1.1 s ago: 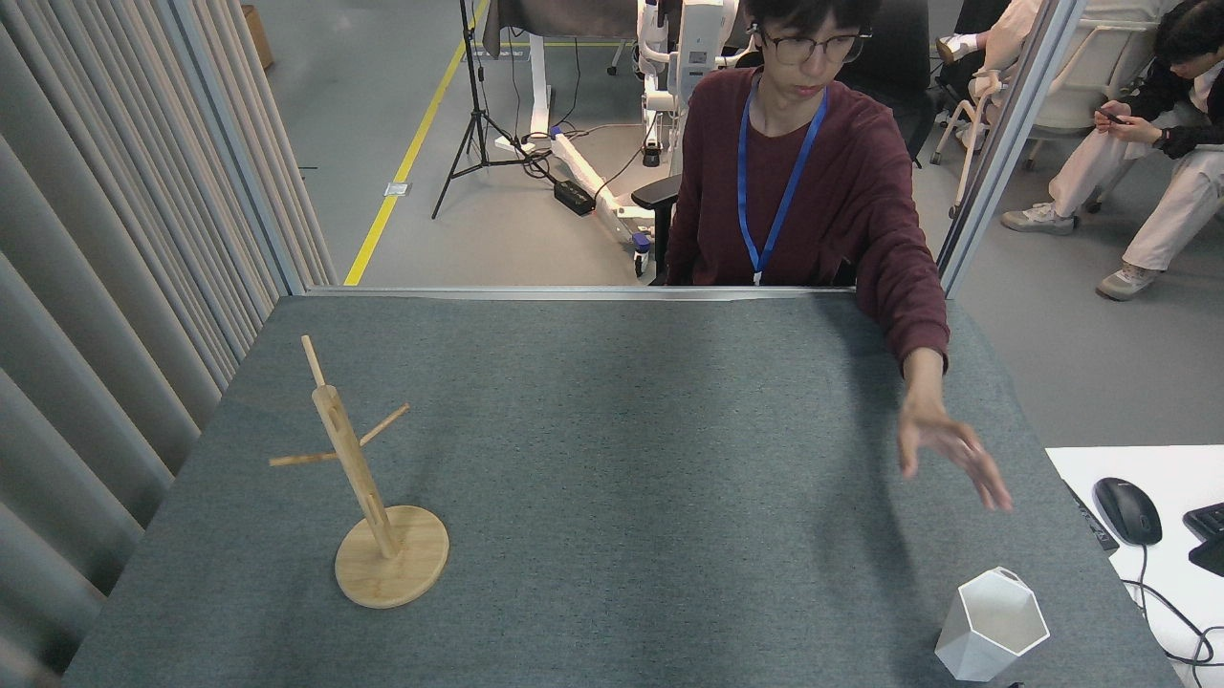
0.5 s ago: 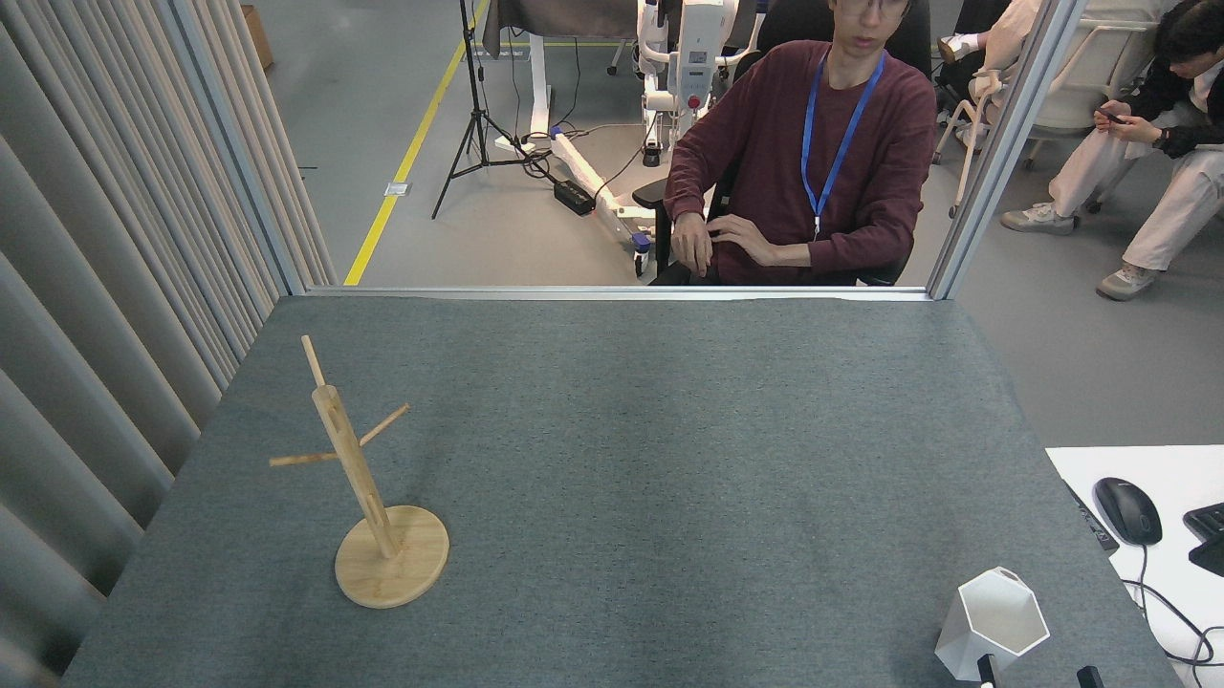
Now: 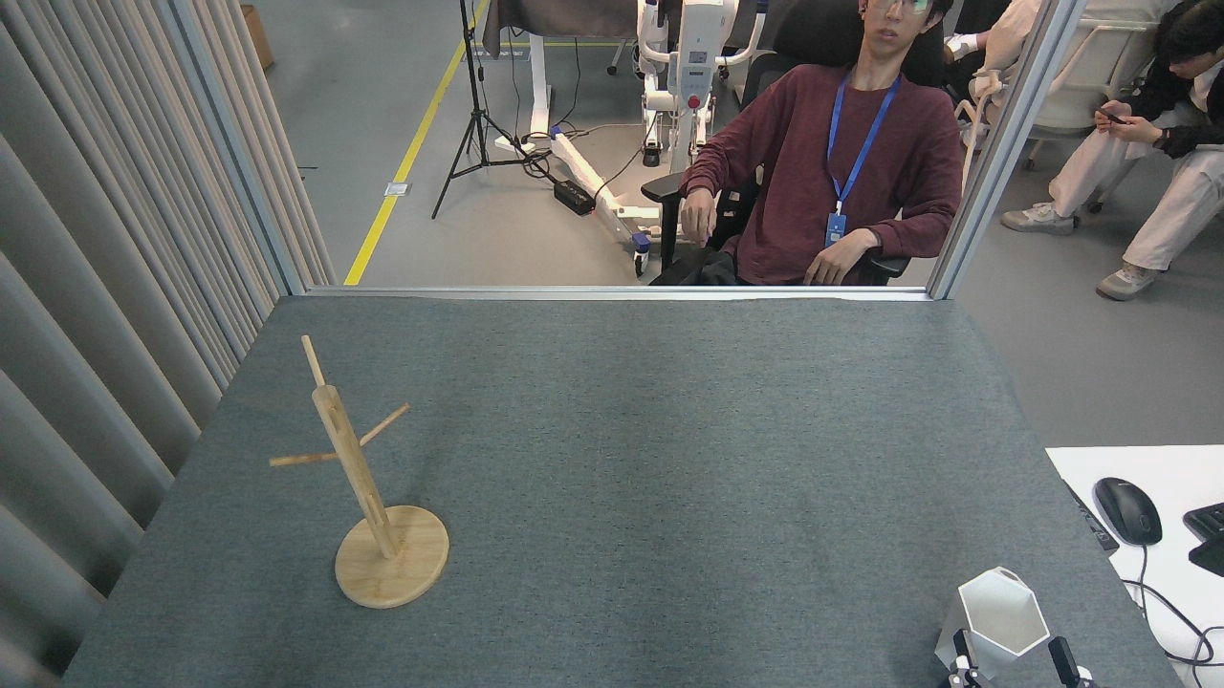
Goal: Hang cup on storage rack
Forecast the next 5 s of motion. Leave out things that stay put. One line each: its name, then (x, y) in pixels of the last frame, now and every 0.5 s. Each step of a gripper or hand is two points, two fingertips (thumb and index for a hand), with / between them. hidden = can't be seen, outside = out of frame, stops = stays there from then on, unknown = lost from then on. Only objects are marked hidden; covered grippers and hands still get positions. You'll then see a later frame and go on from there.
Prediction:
white hexagonal cup: (991, 627) (996, 619) (961, 557) (815, 512) (621, 547) (542, 590) (512, 610) (495, 620) (494, 616) (490, 612) (470, 616)
human hand on the right: (818, 262)/(805, 283) (794, 233)/(773, 254) (796, 248)/(780, 275) stops
robot's left gripper: outside outside (221, 597)/(306, 622) (366, 574)/(437, 625) (442, 580)/(510, 642) (484, 579)/(552, 647) (495, 579)/(563, 649) (496, 579)/(564, 649) (520, 575)/(556, 612) stops
robot's right gripper: (1047, 635)/(960, 631) (1014, 618)/(957, 616) (1019, 535)/(961, 536) (819, 490)/(762, 502) (634, 534)/(577, 564) (559, 578)/(502, 618) (534, 599)/(477, 642) (513, 611)/(457, 657) (528, 606)/(458, 660) (540, 597)/(447, 668) (733, 481)/(635, 495)

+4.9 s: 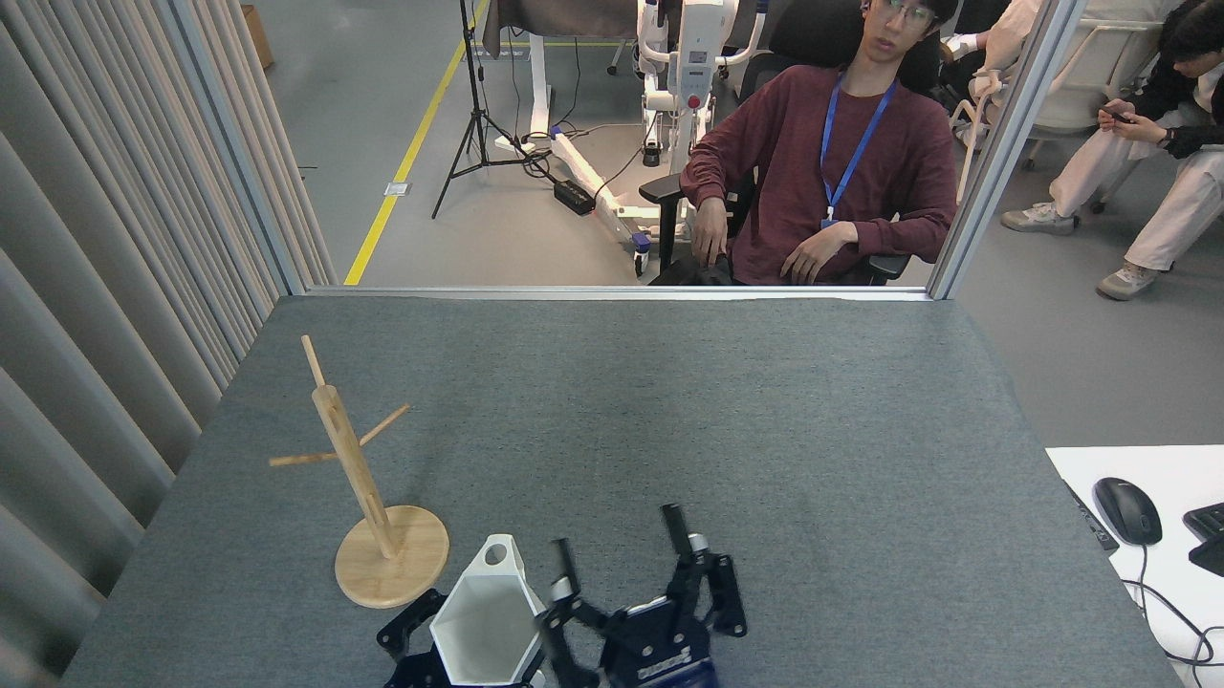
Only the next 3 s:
white hexagonal cup: (490, 617) (353, 606) (260, 577) (266, 529) (247, 509) (254, 503) (294, 506)
human hand on the left: (723, 245)/(712, 264) (723, 245)/(712, 264) (722, 257)/(710, 273) (734, 281)/(724, 293) (786, 283)/(780, 296) outside outside
human hand on the right: (796, 248)/(780, 275) (796, 248)/(780, 275) (796, 250)/(780, 275) (797, 255)/(781, 277) (794, 265)/(784, 283) (845, 280)/(835, 294) (845, 281)/(836, 294)
robot's left gripper: (516, 577)/(555, 615) (379, 567)/(423, 593) (255, 537)/(306, 551) (246, 501)/(295, 514) (231, 483)/(282, 497) (239, 474)/(288, 492) (278, 477)/(323, 500)
robot's right gripper: (658, 504)/(555, 539) (936, 631)/(841, 630) (959, 667)/(862, 665) stops

